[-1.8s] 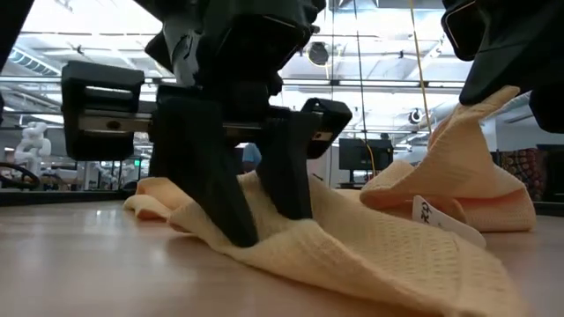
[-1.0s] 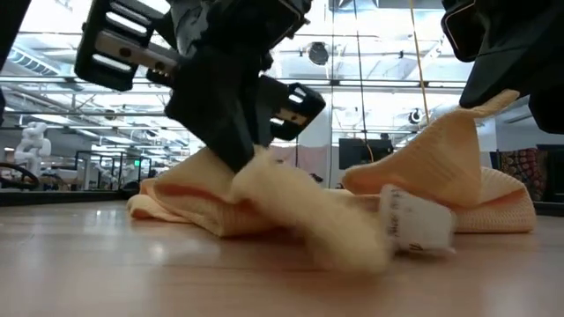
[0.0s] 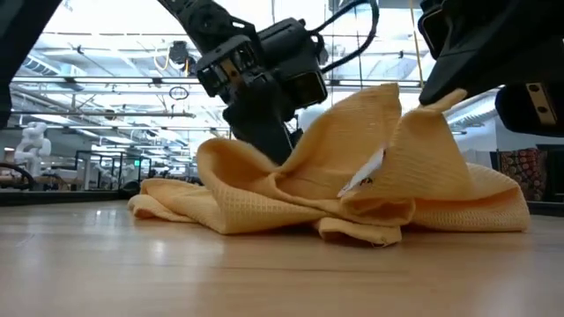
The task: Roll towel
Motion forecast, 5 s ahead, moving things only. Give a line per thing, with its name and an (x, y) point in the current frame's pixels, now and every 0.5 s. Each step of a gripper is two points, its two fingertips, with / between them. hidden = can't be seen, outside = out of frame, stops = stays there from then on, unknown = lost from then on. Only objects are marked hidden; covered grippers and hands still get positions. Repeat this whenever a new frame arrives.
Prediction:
orange kitchen towel: (352, 180) (348, 176) (339, 196) (344, 201) (352, 201) (348, 190) (348, 183) (348, 176) stops
robot's left gripper: (301, 181)/(288, 162) (329, 103)/(315, 77) (344, 48)/(312, 2) (284, 148)/(231, 127) (254, 241)/(200, 251) (213, 148)/(211, 148) outside (369, 61)/(369, 61) (381, 78)/(381, 77) (378, 74)/(378, 74) (378, 82)/(378, 82)
robot's right gripper: (431, 107)/(431, 108) (434, 110)/(434, 111) (452, 115)/(452, 116) (452, 121)/(452, 122) (443, 120)/(444, 120) (453, 118)/(454, 118) (446, 100)/(446, 100) (446, 102)/(446, 103) (440, 90)/(443, 102) (431, 67)/(445, 108) (429, 107)/(460, 155)

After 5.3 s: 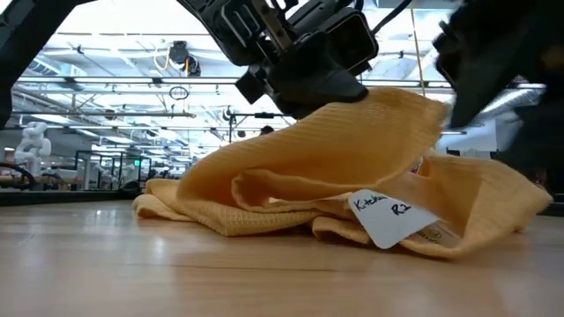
orange kitchen towel: (348, 180) (350, 179) (352, 191) (350, 194) (346, 194) (343, 195) (341, 196) (343, 192) (349, 183) (345, 170) (332, 154)
robot's left gripper: (354, 96)/(354, 96) (342, 78)/(342, 78) (344, 138)/(344, 137) (393, 133)/(393, 132) (406, 139)/(406, 138) (409, 130)/(409, 130) (423, 148)/(422, 145) (405, 148)/(401, 129) (316, 133)/(314, 121) outside outside
robot's right gripper: (464, 134)/(505, 182) (482, 147)/(545, 205) (471, 183)/(528, 256) (456, 159)/(502, 235) (433, 171)/(476, 235) (436, 172)/(470, 225) (438, 174)/(464, 217) (449, 193)/(454, 200) (449, 187)/(449, 188) (388, 7)/(388, 7) outside

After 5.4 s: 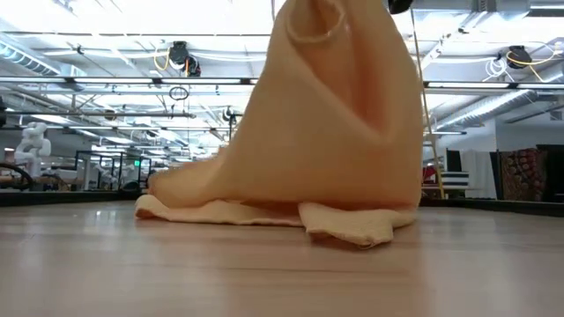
orange kitchen towel: (322, 141) (336, 143) (351, 141) (372, 131) (409, 126) (404, 126) (406, 125) (408, 124) (404, 125) (389, 129) (370, 133)
robot's left gripper: outside outside outside outside outside outside (326, 11)/outside outside outside outside (279, 6)/outside

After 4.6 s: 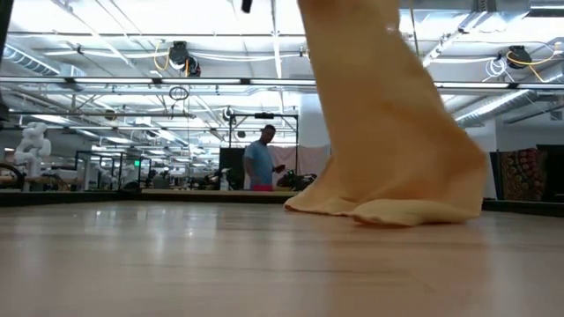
orange kitchen towel: (386, 130) (366, 134) (370, 141) (368, 141) (366, 141) (357, 139) (344, 137) (337, 148) (331, 160) (324, 172) (324, 167)
robot's left gripper: outside (277, 3)/outside (279, 11)/outside outside outside (324, 7)/(324, 7) (297, 29)/(297, 28) (280, 65)/(280, 65) (296, 115)/(296, 115) (293, 131)/(293, 130) (297, 123)/(297, 122)
robot's right gripper: outside outside outside outside outside outside outside (369, 42)/(375, 57) (378, 60)/(380, 70) (381, 92)/(377, 103) (352, 108)/(349, 111)

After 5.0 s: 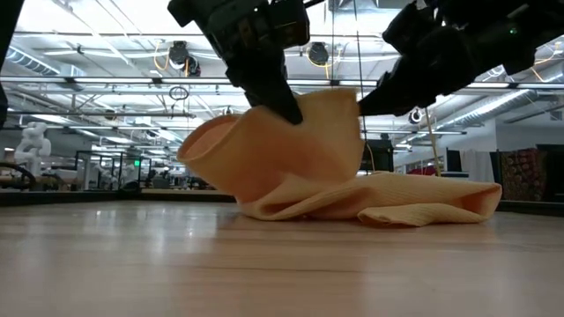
robot's left gripper: (297, 123)/(297, 122) (293, 126)/(293, 126) (294, 126)/(294, 126) (294, 152)/(291, 151) (294, 159)/(292, 158) (297, 157)/(296, 156) stops
robot's right gripper: (352, 108)/(349, 111) (350, 104)/(344, 104) (330, 106)/(324, 105) (331, 117)/(331, 117) (336, 119)/(336, 119) (336, 116)/(335, 116) (334, 111)/(333, 111) (348, 126)/(346, 127) (369, 112)/(360, 121) (356, 96)/(351, 105) (354, 100)/(353, 101)

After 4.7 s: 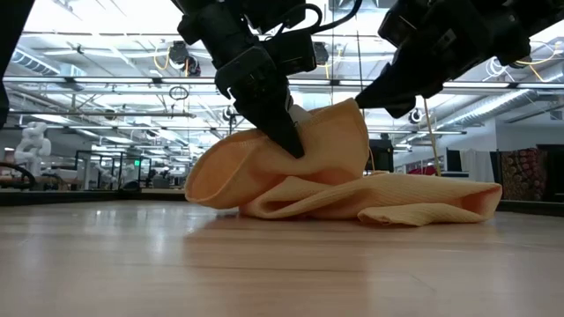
robot's left gripper: (299, 156)/(299, 156) (299, 156)/(299, 156) (299, 155)/(299, 155) (301, 154)/(301, 154) (301, 154)/(301, 154) (301, 154)/(301, 154) (301, 154)/(301, 154) (302, 154)/(302, 154) (302, 154)/(302, 154) (302, 154)/(302, 154) (220, 133)/(217, 124)
robot's right gripper: (355, 101)/(353, 104) (356, 104)/(355, 105) (360, 108)/(355, 113) (353, 110)/(353, 111) (359, 105)/(354, 111) (353, 98)/(345, 107) (347, 105)/(341, 112) (343, 107)/(340, 112) (343, 108)/(340, 111) (342, 111)/(342, 111) (343, 116)/(343, 116)

